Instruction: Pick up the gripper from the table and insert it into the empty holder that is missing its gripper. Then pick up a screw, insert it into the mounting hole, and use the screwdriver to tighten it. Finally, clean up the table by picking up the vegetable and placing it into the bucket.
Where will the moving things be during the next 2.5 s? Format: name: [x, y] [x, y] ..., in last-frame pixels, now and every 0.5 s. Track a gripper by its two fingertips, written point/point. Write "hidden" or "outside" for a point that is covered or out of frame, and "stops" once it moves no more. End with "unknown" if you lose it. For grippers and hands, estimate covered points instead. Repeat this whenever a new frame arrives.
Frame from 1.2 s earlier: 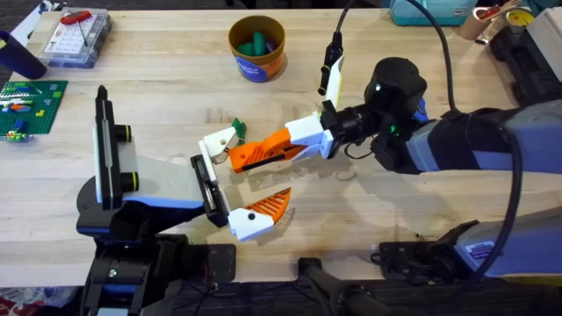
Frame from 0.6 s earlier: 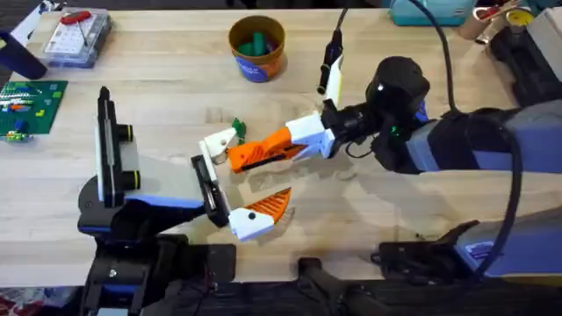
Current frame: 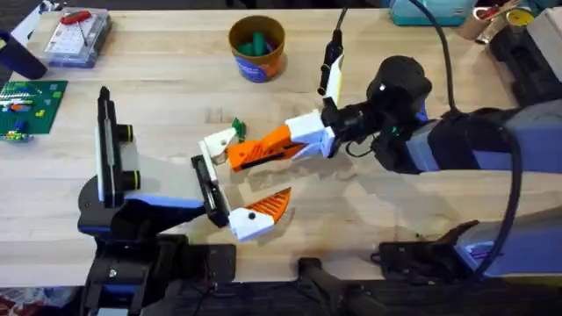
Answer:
orange gripper finger: [256, 153] [256, 151] [251, 149] [247, 146] [243, 143] [238, 139]
right gripper: [241, 164]/[245, 167] [239, 163]/[243, 165] [235, 161]/[239, 164] [230, 158]/[235, 161] [226, 155]/[231, 159] [218, 151]/[223, 155]

